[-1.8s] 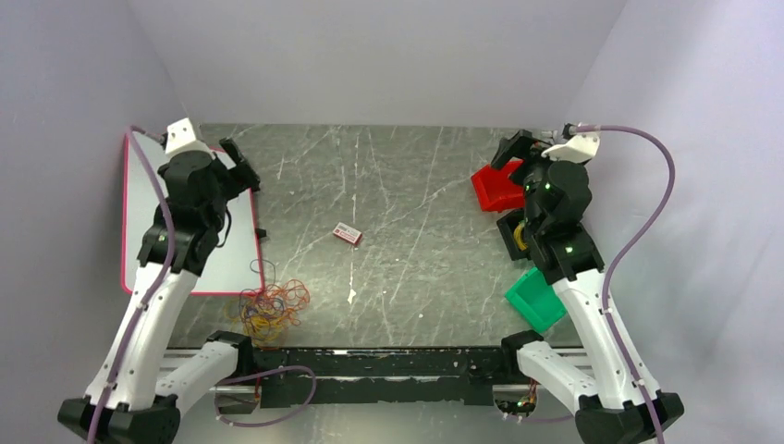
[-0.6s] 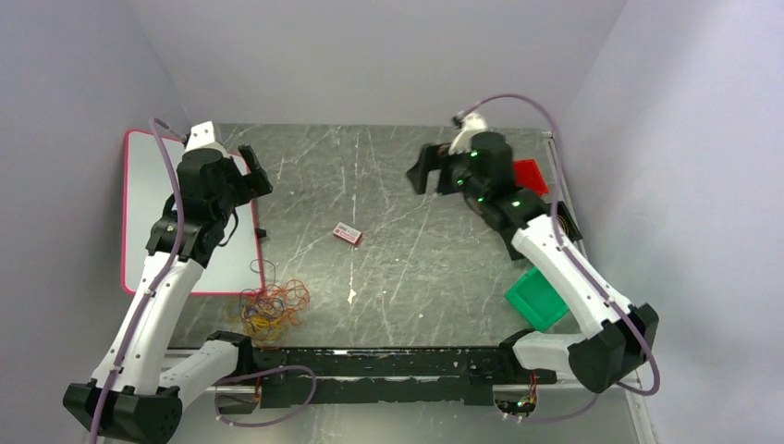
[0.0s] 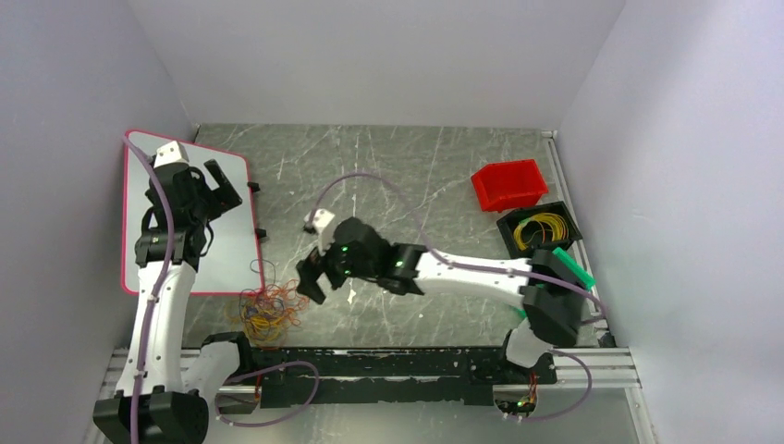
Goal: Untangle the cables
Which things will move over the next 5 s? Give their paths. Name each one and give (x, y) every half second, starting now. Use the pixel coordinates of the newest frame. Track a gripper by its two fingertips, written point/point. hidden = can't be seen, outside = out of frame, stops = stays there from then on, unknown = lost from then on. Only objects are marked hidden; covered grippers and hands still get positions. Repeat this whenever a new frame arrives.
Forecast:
orange and yellow cable tangle: (272, 309) (272, 309) (272, 309) (272, 309) (274, 309) (279, 296) (320, 257) (370, 245) (389, 245) (392, 248) (390, 255)
thin dark purple cable: (263, 292) (263, 292) (263, 292) (263, 292) (267, 292) (276, 280) (321, 242) (369, 227) (389, 226) (394, 231) (390, 240)
robot's left gripper: (193, 207)/(230, 189) (177, 194)/(217, 177) (175, 196)/(216, 179) (175, 198)/(216, 181) (176, 198)/(217, 181) (175, 198)/(215, 181) (181, 192)/(222, 177) (220, 177)/(258, 172) (228, 177)/(265, 173) (256, 183)/(291, 181) (263, 181)/(298, 177)
robot's right gripper: (297, 289)/(318, 261) (255, 318)/(272, 286) (253, 332)/(268, 299) (259, 330)/(275, 298) (267, 312)/(273, 302) (279, 307)/(280, 306) (318, 247)/(319, 246) (373, 235)/(375, 234) (385, 236)/(386, 235) (387, 233)/(392, 230) (386, 230)/(409, 222)

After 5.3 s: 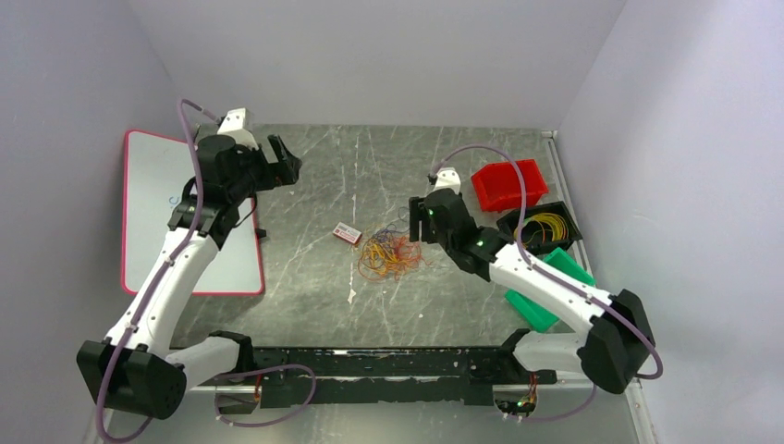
thin dark purple cable: (390, 240) (390, 240) (390, 240) (390, 237) (392, 224) (394, 211) (396, 201) (398, 191) (393, 199) (382, 212) (379, 204)
robot's left gripper: (266, 166)/(300, 161) (279, 174)/(312, 173) (277, 188)/(310, 188) (285, 190)/(316, 191) (312, 184)/(340, 191) (352, 190)/(377, 204) (370, 200)/(393, 216) (385, 209)/(399, 220) (395, 208)/(396, 209) (390, 167)/(391, 167) (384, 148)/(385, 149)
robot's right gripper: (411, 222)/(437, 219) (407, 216)/(424, 217) (403, 210)/(415, 211) (405, 211)/(405, 211) (407, 180)/(407, 180) (405, 149)/(405, 149) (405, 126)/(405, 126) (405, 123)/(405, 123) (412, 136)/(412, 136) (413, 176)/(423, 177) (412, 199)/(429, 196)

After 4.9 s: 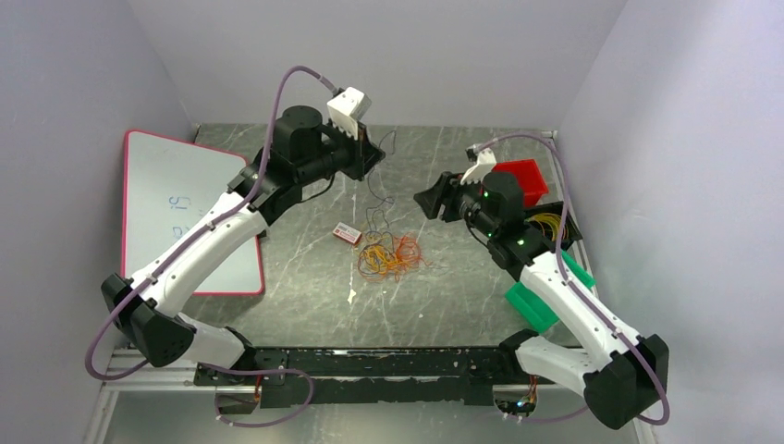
thin dark purple cable: (380, 207) (374, 182) (371, 172) (369, 163) (366, 144) (371, 136) (381, 139) (396, 155) stops
robot's left gripper: (385, 153)/(385, 154) (381, 116)/(382, 116) (376, 104)/(377, 105) (370, 96)/(371, 97) (355, 110)/(355, 111) (349, 116)/(350, 116) (365, 133)/(366, 133) (379, 156)/(380, 157) (381, 164)/(382, 165) stops
robot's right gripper: (415, 195)/(433, 193) (388, 220)/(402, 213) (361, 226)/(375, 217) (353, 224)/(355, 222) (357, 180)/(357, 180) (368, 152)/(368, 152) (379, 156)/(380, 156) (390, 161)/(392, 159) (386, 159)/(389, 156) (375, 158)/(386, 150) (373, 143)/(385, 139)

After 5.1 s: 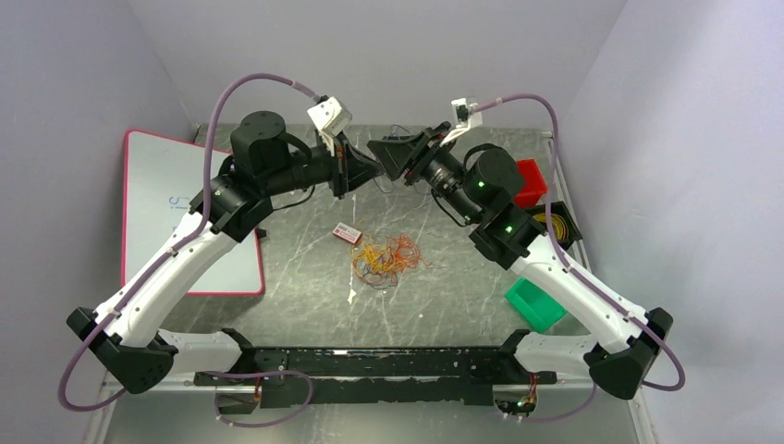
thin dark purple cable: (394, 156) (427, 158) (460, 159) (491, 163) (508, 179) (507, 185) stops
robot's left gripper: (384, 169)/(384, 169) (383, 171)/(385, 174) (369, 166)/(383, 183) (366, 175)/(385, 188) (345, 165)/(367, 173) stops
robot's right gripper: (370, 141)/(382, 138) (371, 143)/(371, 143) (417, 127)/(417, 127) (478, 127)/(478, 127) (504, 146)/(504, 146) (507, 146)/(507, 146) (504, 166)/(504, 166) (513, 169)/(513, 169) (516, 158)/(516, 158) (511, 166)/(513, 168) (511, 168)/(518, 175)

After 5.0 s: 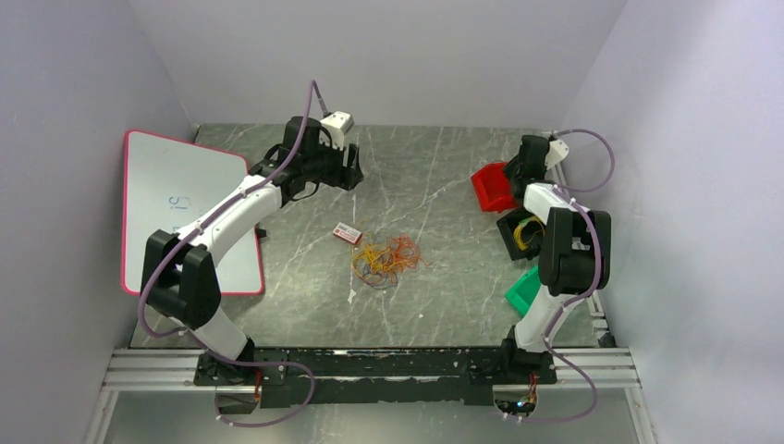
robot's right gripper: (511, 167)/(518, 174) (514, 167)/(524, 176) (513, 160)/(526, 169) (499, 151)/(511, 158) (502, 167)/(514, 173) (499, 171)/(511, 176) (502, 173)/(504, 173) (512, 177)/(512, 177) (517, 182)/(517, 182) (513, 186)/(513, 186) (510, 186)/(510, 186)

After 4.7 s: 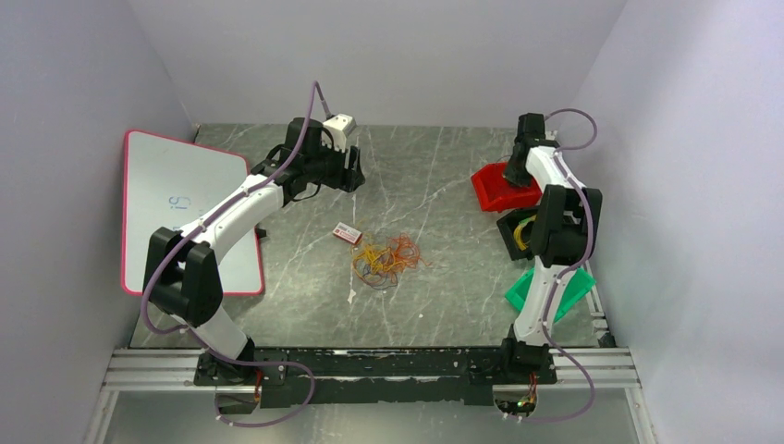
robot's right gripper: (511, 185)/(511, 185) (507, 190)/(507, 190) (505, 184)/(512, 188) (509, 170)/(521, 176) (497, 164)/(508, 169) (488, 174)/(498, 177) (494, 175)/(497, 176) (496, 186)/(496, 186) stops

